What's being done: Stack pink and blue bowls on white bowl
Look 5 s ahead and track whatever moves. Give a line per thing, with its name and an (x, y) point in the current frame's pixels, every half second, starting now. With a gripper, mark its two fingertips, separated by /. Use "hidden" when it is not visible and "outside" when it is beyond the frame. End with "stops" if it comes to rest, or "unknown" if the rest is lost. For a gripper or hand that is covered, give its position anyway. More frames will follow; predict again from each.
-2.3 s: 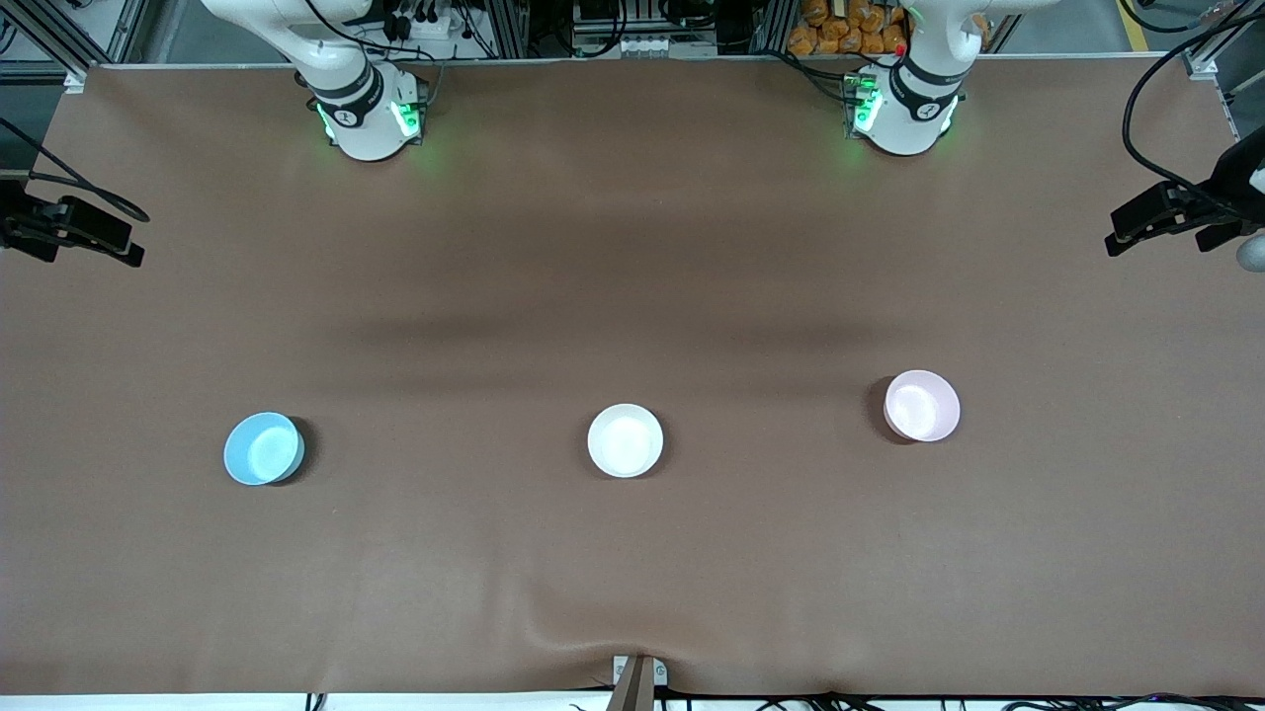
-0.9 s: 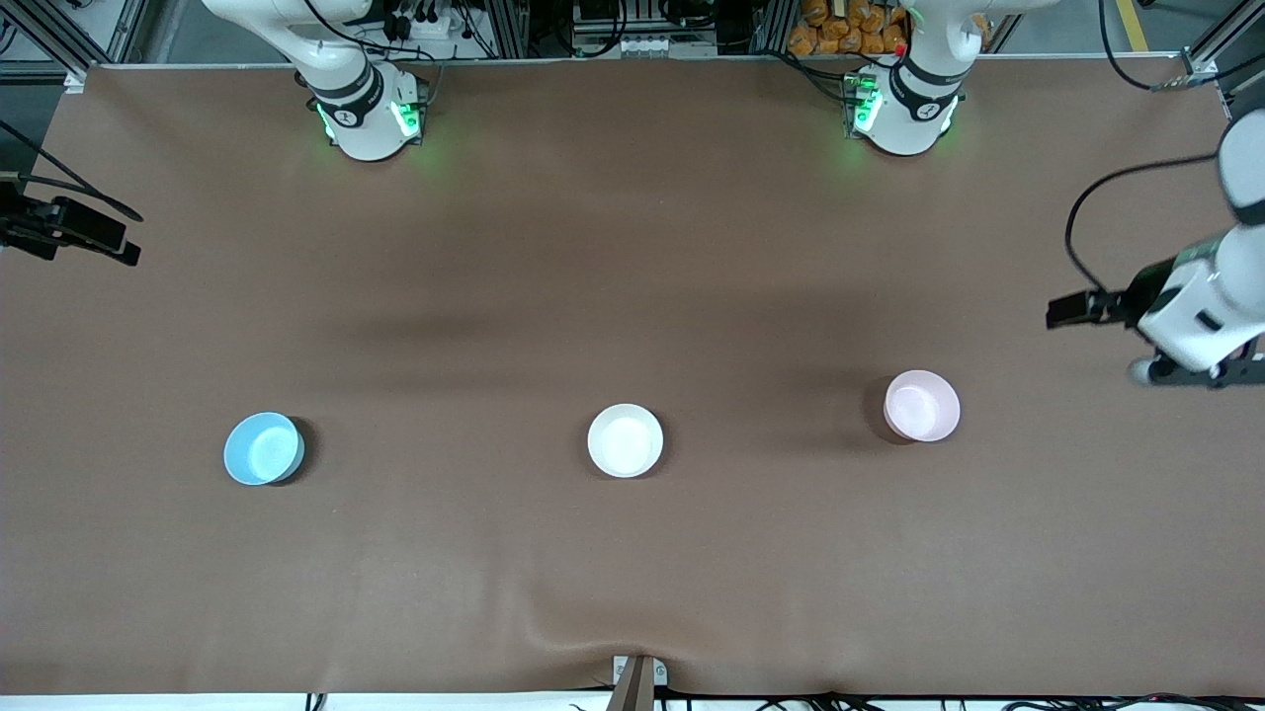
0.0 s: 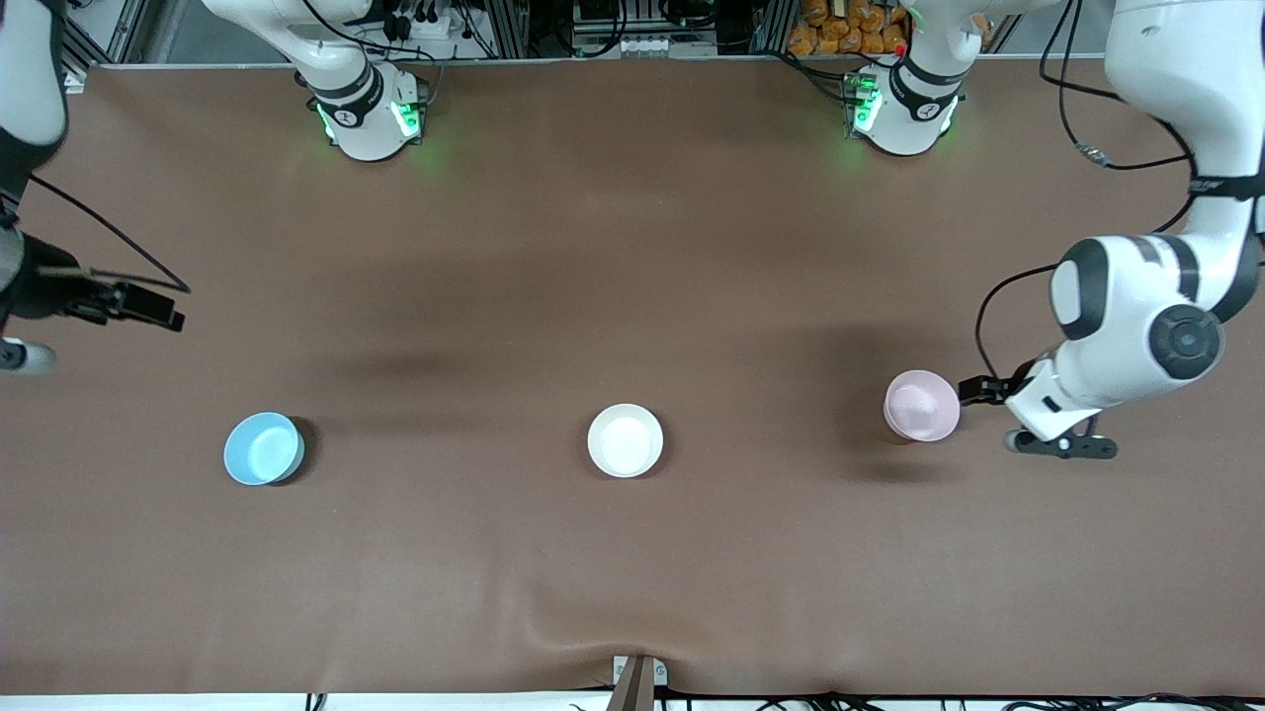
pink bowl: (921, 405) (921, 405) (921, 405) (917, 414) (877, 428) (786, 424) (689, 416) (646, 427) (630, 438) stops
blue bowl: (263, 448) (263, 448) (263, 448) (263, 448) (263, 448) (263, 448) (268, 450) (260, 454) (289, 451) (335, 443) (384, 439)
robot's left gripper: (966, 402)/(1023, 406) (935, 412)/(981, 417) (939, 411)/(965, 413) (952, 414)/(954, 414) (924, 435)/(925, 435) (827, 422)/(829, 422) (722, 409)/(724, 409) (668, 423)/(670, 423) (668, 432)/(670, 432) (661, 431)/(662, 431) (657, 429)/(662, 429)
robot's right gripper: (111, 318)/(180, 324) (152, 377)/(214, 384) (199, 433)/(255, 440) (201, 450)/(255, 451) (208, 449)/(259, 450) (219, 449)/(264, 450) (244, 452)/(248, 452) (225, 466)/(227, 466) (249, 452)/(251, 452) (318, 437)/(320, 437) (344, 429)/(346, 429)

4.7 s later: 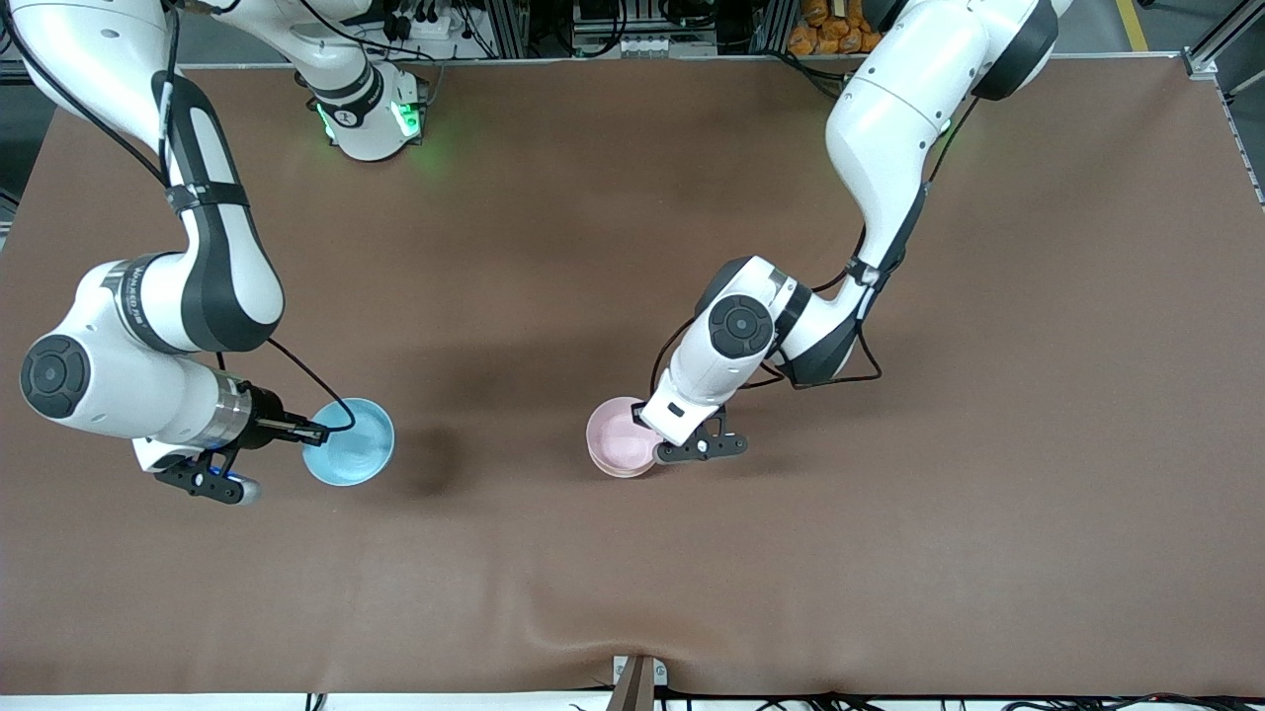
blue bowl: (348, 440) (410, 437) (473, 434) (528, 433) (575, 433) (622, 433) stops
robot's left gripper: (658, 429)/(659, 429) (648, 433)/(669, 430) (674, 458)/(731, 452) (787, 472)/(849, 469) (926, 449)/(997, 455) (1012, 365)/(1093, 375) (1053, 269)/(1143, 278) (1094, 222)/(1187, 230) (1104, 238)/(1196, 245) (1112, 245)/(1203, 247) (1111, 247)/(1201, 246)
robot's right gripper: (323, 433)/(325, 434) (371, 423)/(373, 424) (448, 416)/(450, 418) (527, 414)/(529, 416) (584, 409)/(585, 410) (604, 413)/(606, 414) (603, 408)/(613, 418) (557, 406)/(591, 441) (415, 402)/(461, 429) (295, 380)/(342, 399) (172, 337)/(228, 345)

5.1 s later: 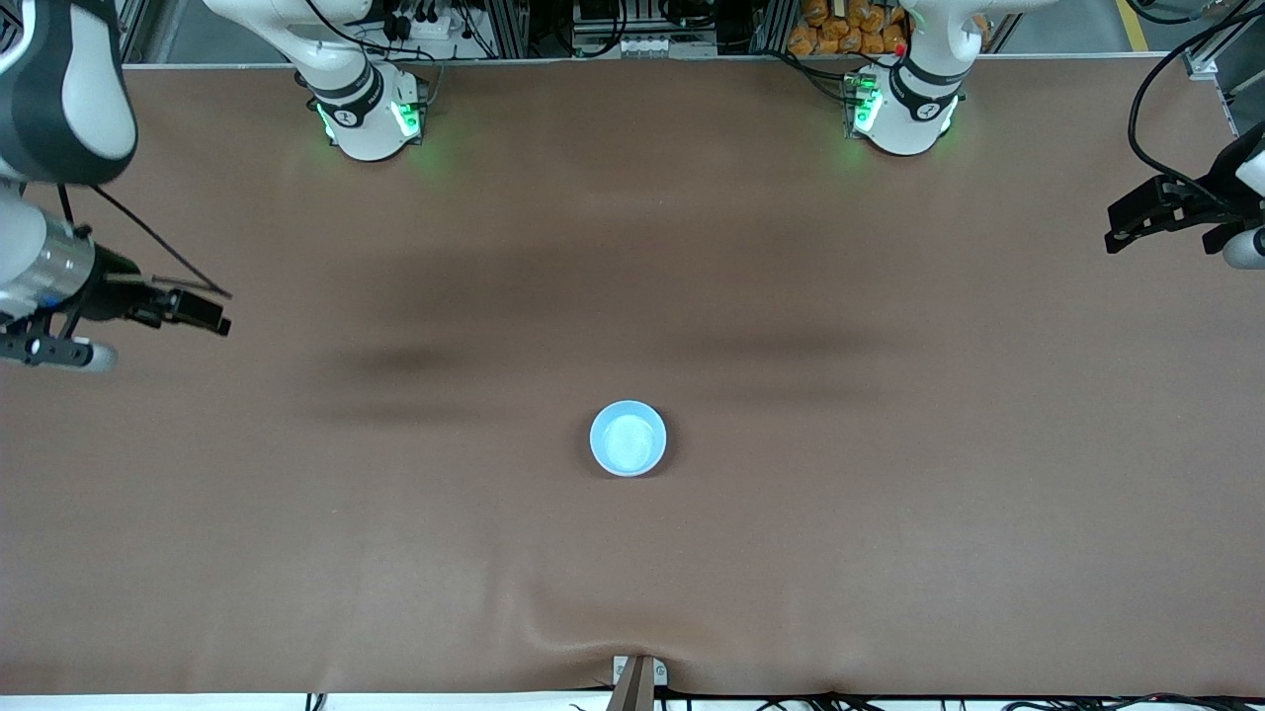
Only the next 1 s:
robot's right gripper: (163, 320)/(225, 327) (121, 275)/(194, 278) (92, 262)/(172, 263)

